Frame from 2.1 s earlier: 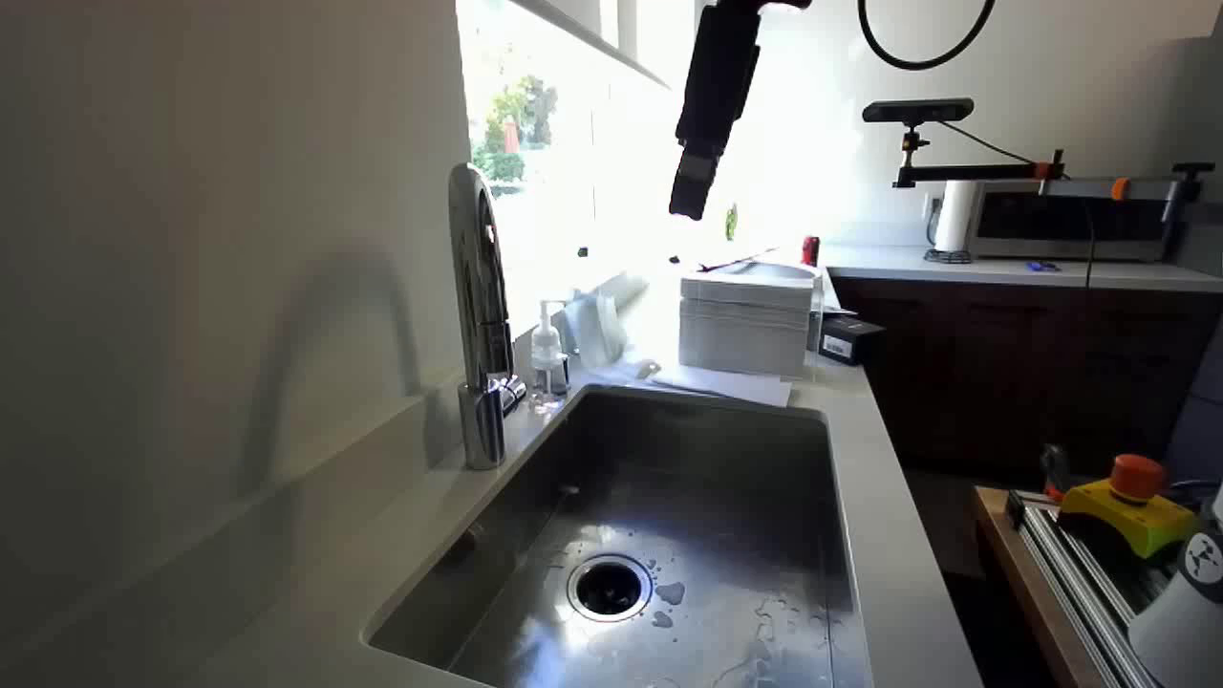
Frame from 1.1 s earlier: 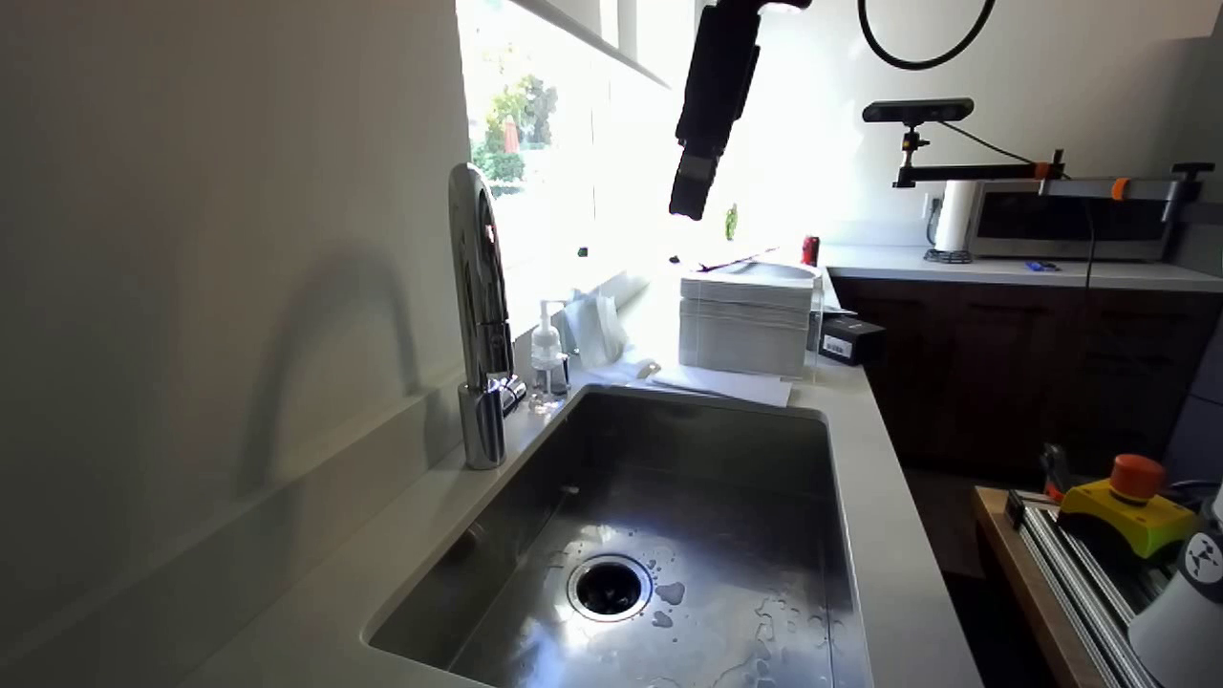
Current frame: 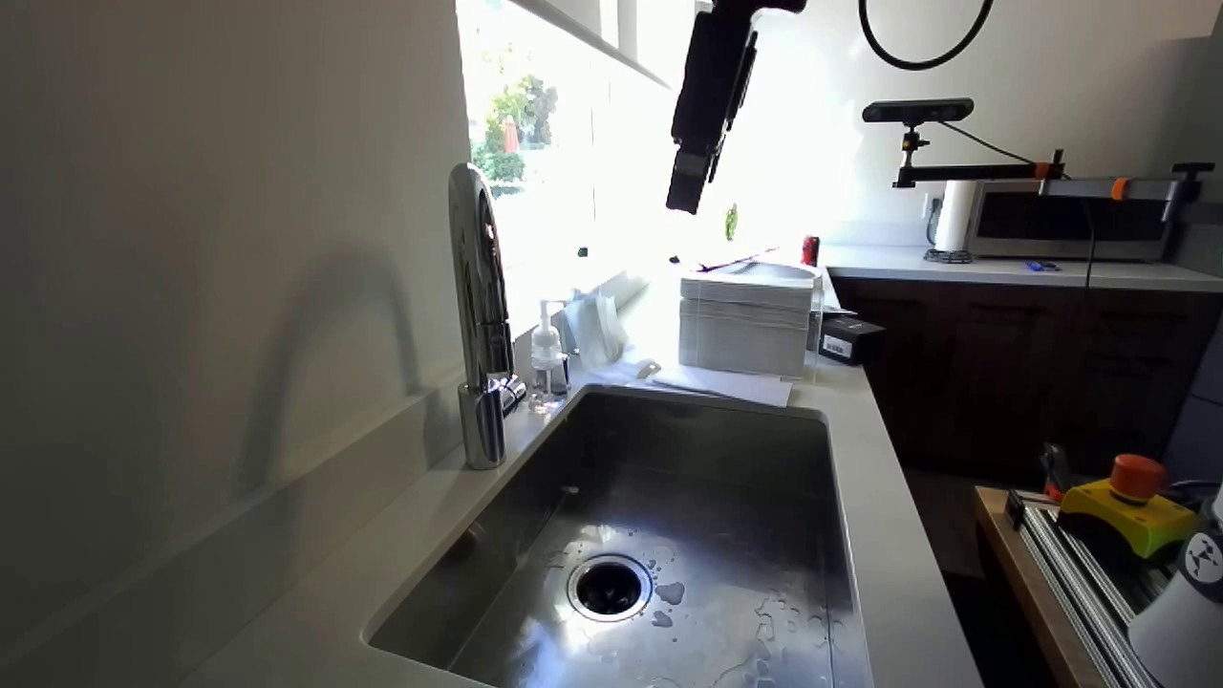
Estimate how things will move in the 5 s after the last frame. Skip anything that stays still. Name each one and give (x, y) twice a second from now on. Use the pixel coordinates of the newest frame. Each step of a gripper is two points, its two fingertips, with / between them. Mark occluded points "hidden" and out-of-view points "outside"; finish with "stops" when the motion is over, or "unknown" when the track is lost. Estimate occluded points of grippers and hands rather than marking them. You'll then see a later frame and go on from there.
gripper: (697, 179)/(681, 210) (655, 163)/(622, 179) (635, 166)/(601, 179) (654, 171)/(617, 187) (686, 201)/(647, 217) (691, 247)/(652, 263) (690, 244)/(651, 260) (660, 291)/(625, 309) (642, 312)/(608, 327) (648, 311)/(615, 328) (642, 325)/(614, 346)

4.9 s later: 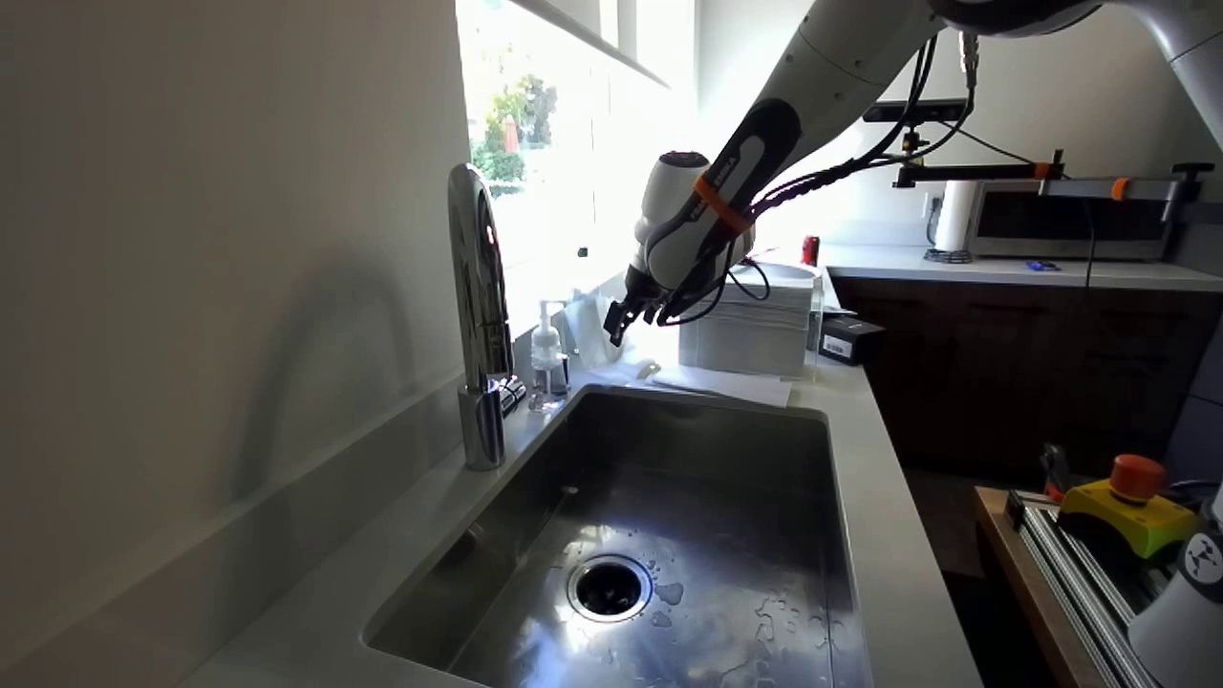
white paper towel: (606, 340) (606, 340) (606, 340) (606, 340) (606, 340) (603, 339) (597, 328) (596, 318) (604, 333) (614, 387) (625, 430)
gripper: (645, 321)/(616, 342) (642, 333)/(614, 356) (642, 339)/(616, 363) (643, 347)/(617, 372) (636, 355)/(620, 371) (627, 363)/(624, 365) (617, 346)/(614, 348) (615, 330)/(613, 332) (639, 335)/(638, 337) (650, 372)/(649, 374) (672, 412)/(671, 413)

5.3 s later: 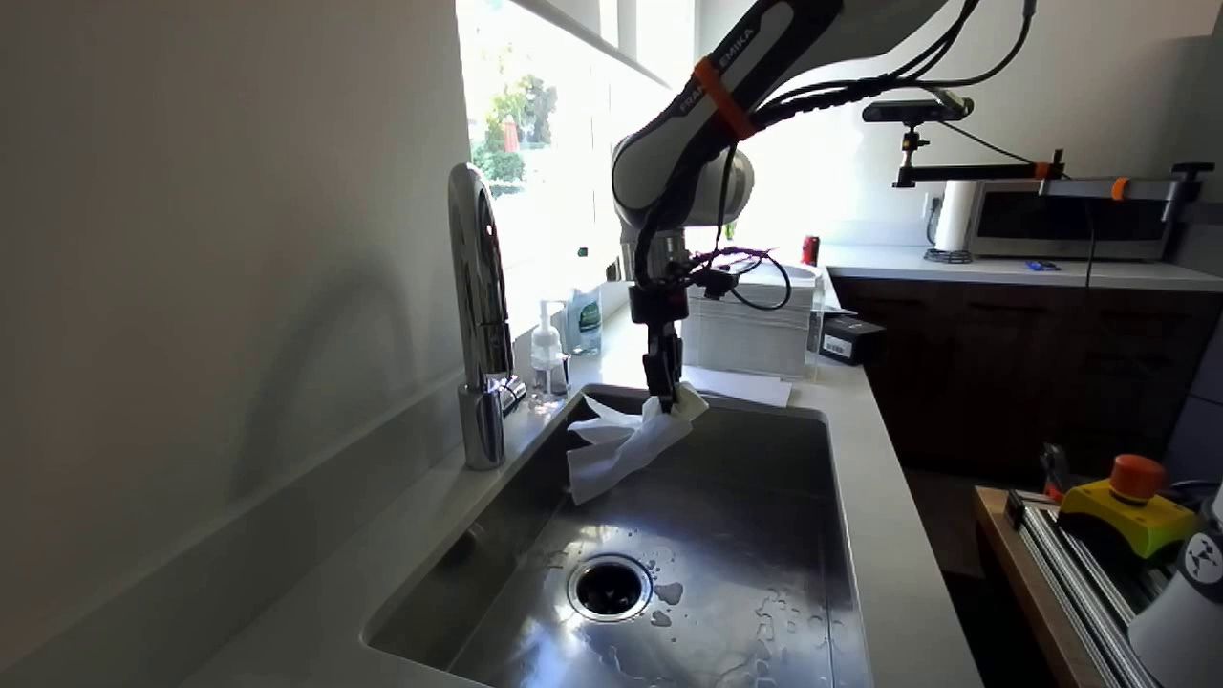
white paper towel: (631, 440) (629, 476) (610, 518) (586, 538) (578, 532) (571, 527) (559, 531) (545, 538) (542, 534) (554, 512) (568, 489)
gripper: (673, 413)/(672, 414) (672, 449)/(672, 451) (652, 487)/(652, 489) (626, 511)/(625, 512) (611, 518)/(611, 520) (601, 508)/(600, 510) (578, 538)/(577, 540) (547, 558)/(546, 561) (536, 558)/(534, 561) (543, 530)/(542, 532) (560, 499)/(559, 501)

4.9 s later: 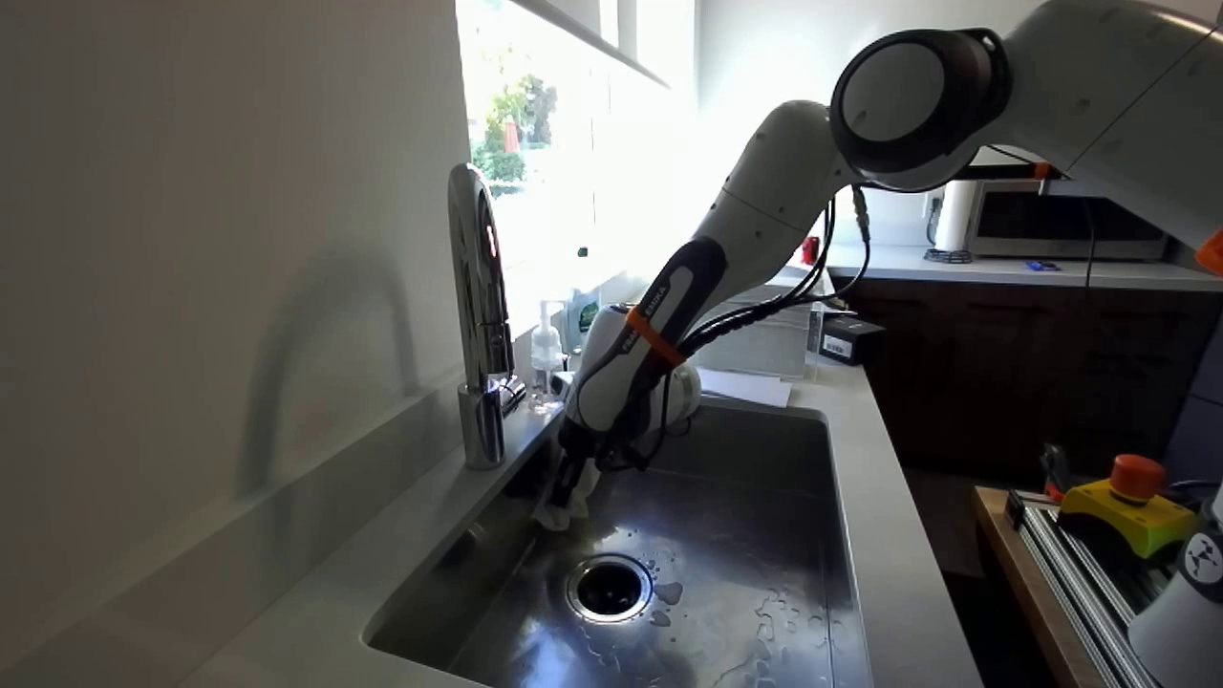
white paper towel: (566, 491) (579, 474) (579, 478) (570, 498) (557, 520) (548, 537) (543, 547) (558, 519) (574, 493) (577, 485) (576, 479)
gripper: (557, 504)/(556, 507) (577, 481)/(576, 483) (577, 488)/(576, 490) (560, 509)/(559, 512) (543, 536)/(542, 538) (534, 550)/(532, 553) (523, 566)/(522, 569) (539, 543)/(537, 546) (574, 496)/(573, 498) (564, 503)/(563, 505) (569, 485)/(567, 488)

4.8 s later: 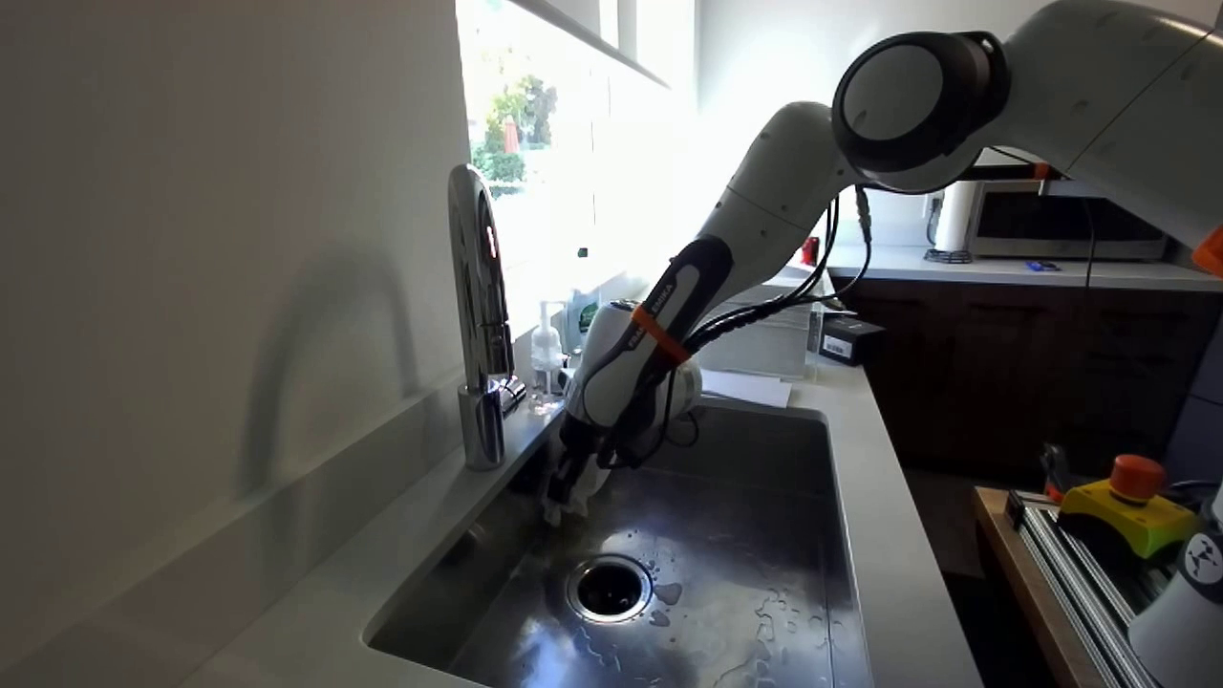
white paper towel: (573, 487) (579, 467) (593, 439) (607, 410) (612, 375) (613, 342) (617, 325) (624, 333) (620, 352) (622, 368) (623, 373)
gripper: (560, 501)/(558, 503) (588, 466)/(586, 468) (605, 426)/(603, 428) (619, 383)/(617, 385) (627, 346)/(625, 347) (624, 300)/(621, 302) (634, 294)/(631, 295) (631, 301)/(628, 301) (628, 317)/(610, 321) (639, 313)/(600, 322) (635, 308)/(595, 317)

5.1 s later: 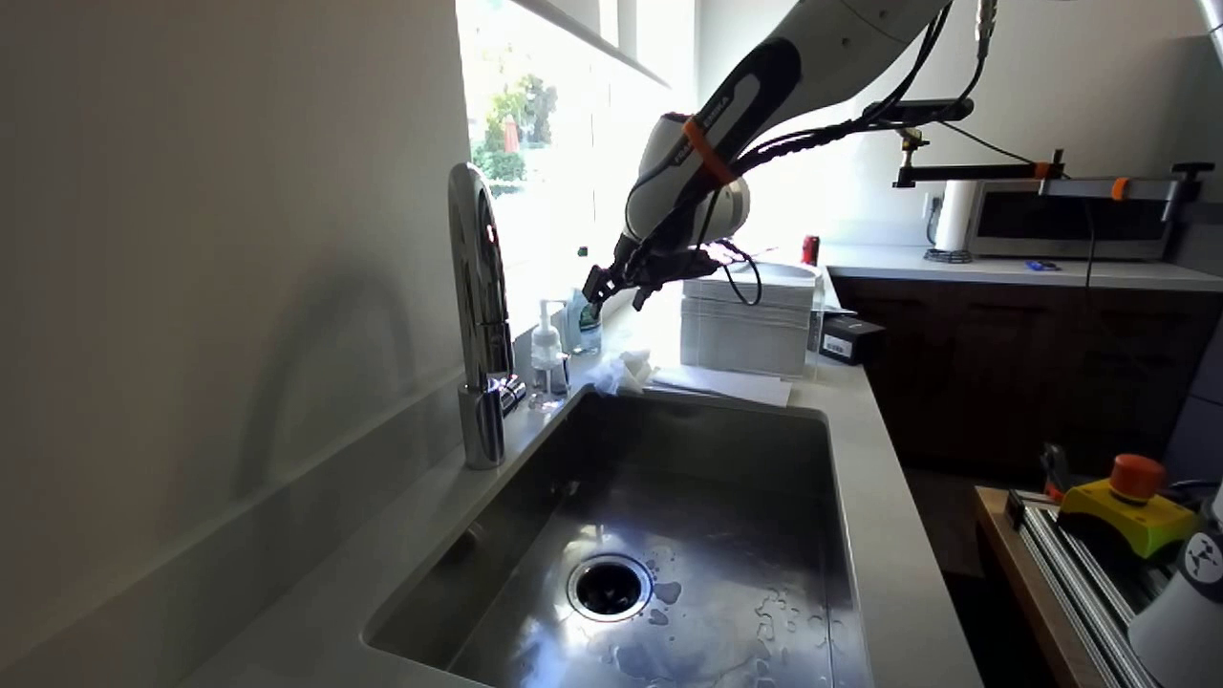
chrome gooseneck faucet: (481, 306) (481, 306) (481, 306) (481, 306) (481, 306) (481, 306) (481, 306) (481, 306) (486, 304) (507, 300) (527, 295)
gripper: (634, 307)/(595, 316) (632, 306)/(597, 315) (643, 291)/(618, 299) (639, 290)/(615, 299) (587, 265)/(571, 265) (551, 265)/(533, 263) (522, 267)/(490, 271) (525, 268)/(480, 281) (541, 259)/(490, 279) (591, 248)/(544, 270) (621, 240)/(580, 260)

